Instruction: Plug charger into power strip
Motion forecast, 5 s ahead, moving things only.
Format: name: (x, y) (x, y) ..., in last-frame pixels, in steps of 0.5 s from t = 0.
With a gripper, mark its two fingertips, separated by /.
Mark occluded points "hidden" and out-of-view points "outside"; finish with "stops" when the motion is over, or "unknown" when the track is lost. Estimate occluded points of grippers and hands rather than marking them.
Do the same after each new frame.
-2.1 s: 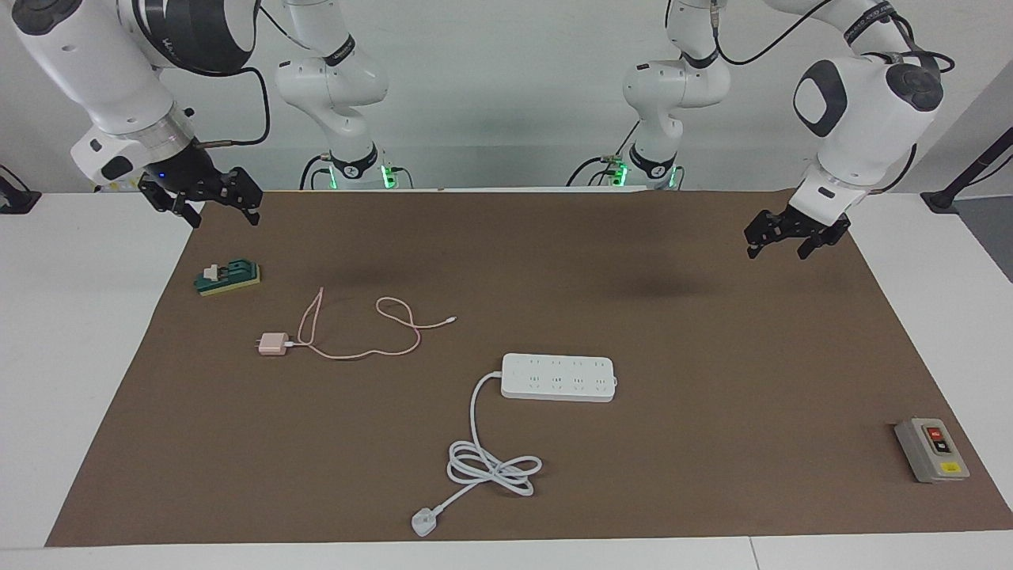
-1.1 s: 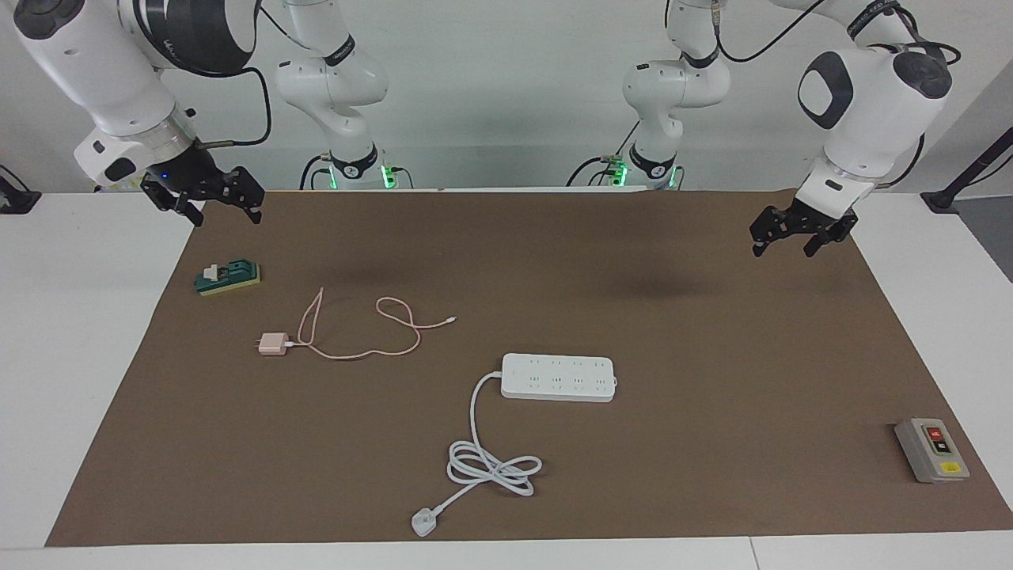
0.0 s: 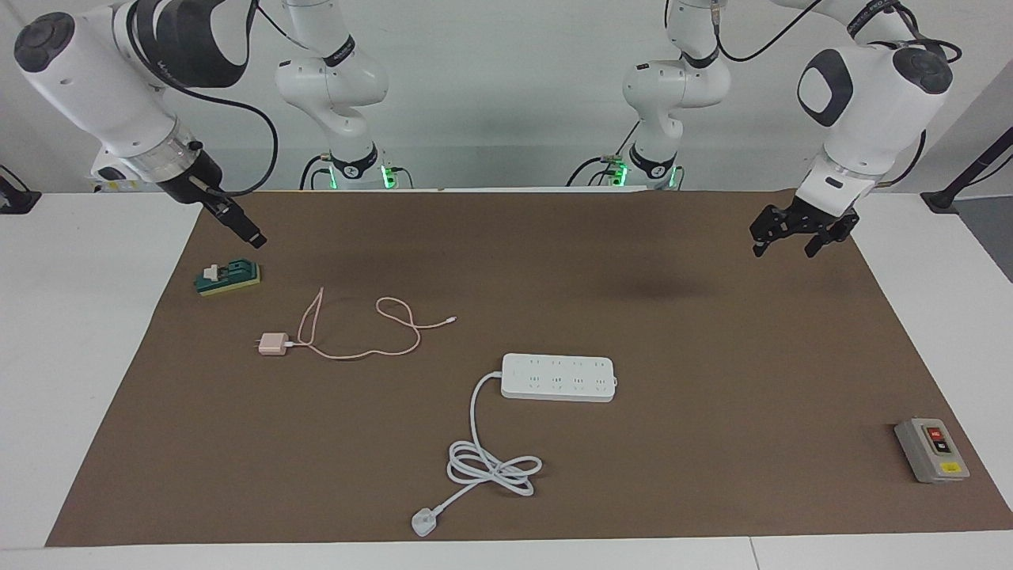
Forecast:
robot's left gripper: (760, 252)/(807, 252) (756, 252)/(804, 252) (734, 250)/(775, 255) (696, 252)/(722, 260) (696, 254)/(714, 265) (687, 242)/(697, 257) (679, 244)/(680, 265) (652, 248)/(647, 270) (630, 255)/(622, 278) (608, 255)/(601, 279) (599, 252)/(591, 279)
robot's right gripper: (233, 217)/(261, 243) (252, 253)/(256, 293) (254, 281)/(246, 323) (265, 307)/(257, 348) (268, 318)/(264, 356) (274, 321)/(268, 359) (274, 322)/(269, 359) (273, 321)/(269, 358) (273, 326)/(270, 354) (274, 337)/(271, 355) (282, 334)/(278, 355)

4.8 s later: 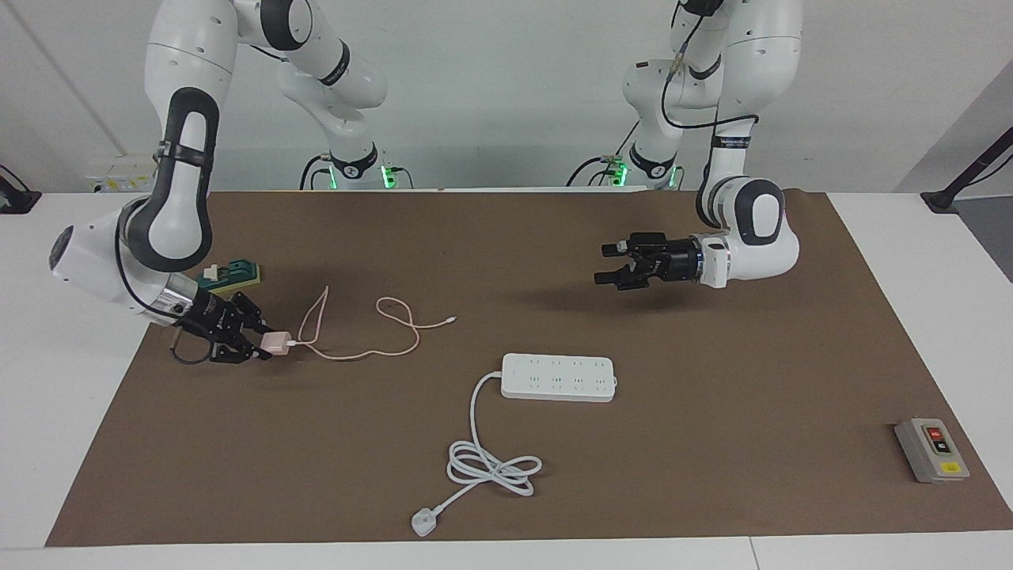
pink charger with cable: (275, 342) (312, 331) (376, 311) (453, 294) (507, 285) (529, 274) (534, 277) (542, 279) (549, 277) stops
robot's left gripper: (605, 253)/(597, 279) (594, 249)/(585, 278) (591, 249)/(583, 279) (584, 252)/(577, 282) (578, 254)/(572, 285) (573, 260)/(569, 290) (573, 263)/(570, 293) (565, 263)/(563, 293) (564, 263)/(562, 293) (563, 265)/(562, 293) (559, 276)/(560, 293)
robot's right gripper: (273, 337)/(269, 356) (309, 325)/(305, 346) (375, 301)/(373, 324) (447, 289)/(447, 311) (504, 281)/(504, 302) (522, 267)/(523, 286) (527, 270)/(528, 290) (537, 274)/(537, 292) (542, 271)/(543, 289) stops

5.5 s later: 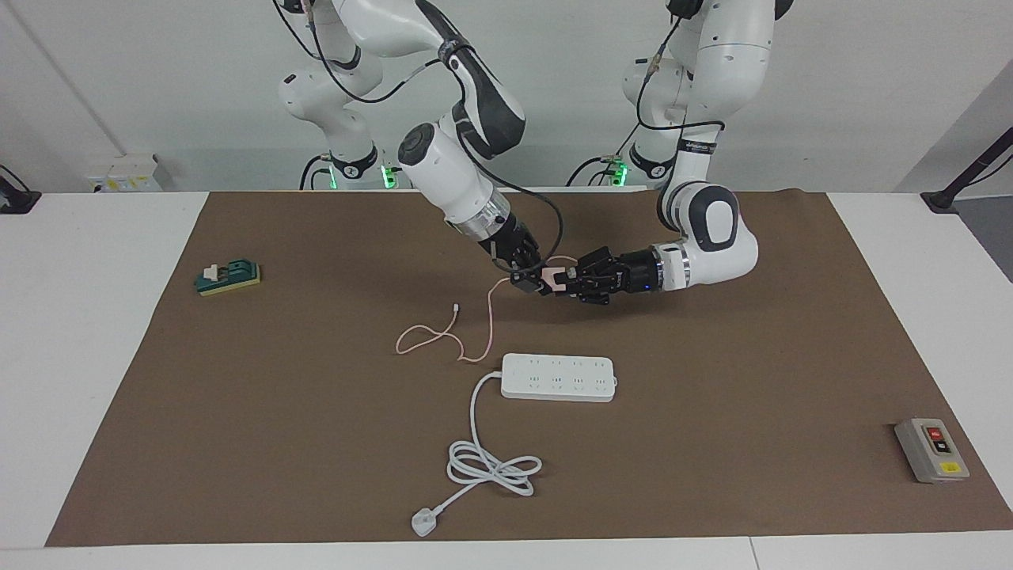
pink charger with cable: (554, 279) (553, 279) (554, 280) (579, 296) (622, 308) (661, 313) (683, 318) (698, 326) (721, 324) (732, 321) (738, 318)
robot's left gripper: (558, 282)/(558, 292) (557, 282)/(557, 292) (558, 282)/(558, 293) (577, 295)/(579, 305) (623, 312)/(630, 321) (664, 317)/(673, 323) (685, 322)/(695, 326) (699, 333)/(710, 336) (730, 330)/(743, 329) (739, 330)/(750, 325) (751, 326)/(757, 318)
robot's right gripper: (546, 274)/(548, 292) (544, 270)/(547, 295) (533, 269)/(538, 301) (480, 274)/(494, 303) (405, 268)/(434, 288) (291, 259)/(333, 266) (261, 242)/(310, 246) (234, 236)/(285, 234) (227, 236)/(280, 233) (229, 231)/(280, 229) (212, 230)/(265, 229)

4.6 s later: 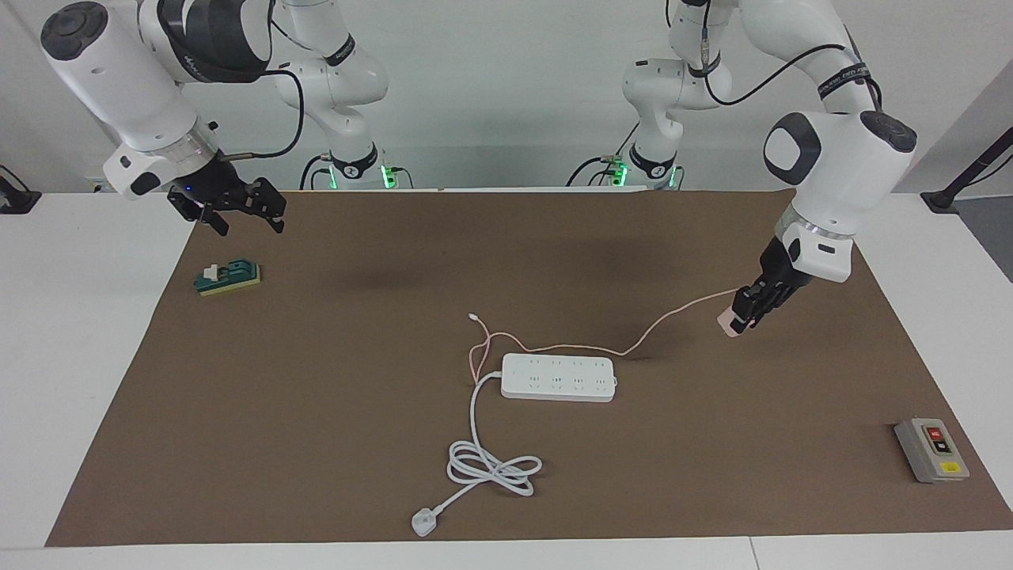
pink charger with cable: (733, 320) (740, 317) (746, 315) (742, 314) (712, 314) (676, 308) (652, 303) (627, 306) (612, 318) (601, 333) (598, 351)
robot's left gripper: (738, 328)/(749, 323) (754, 326)/(759, 317) (757, 323)/(760, 312) (758, 322)/(756, 310) (726, 324)/(723, 310) (693, 314)/(689, 300) (671, 309)/(666, 295) (635, 309)/(632, 296) (620, 330)/(617, 317) (613, 342)/(611, 328) (610, 360)/(609, 346)
robot's right gripper: (227, 231)/(279, 229) (209, 229)/(262, 229) (190, 225)/(243, 227) stops

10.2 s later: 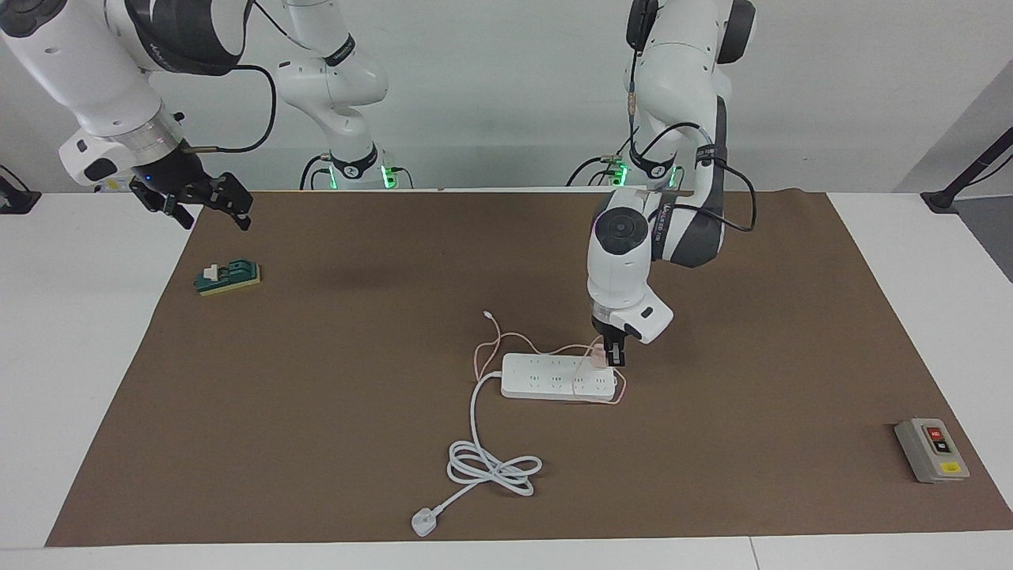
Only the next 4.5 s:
robot's left gripper: (612, 363)/(611, 350) (612, 364)/(610, 351) (611, 365)/(610, 351) (611, 365)/(610, 351) (611, 366)/(609, 353) (610, 366)/(609, 351) (608, 362)/(607, 322) (622, 335)/(621, 294) (691, 298)/(702, 260) (749, 260)/(782, 234)

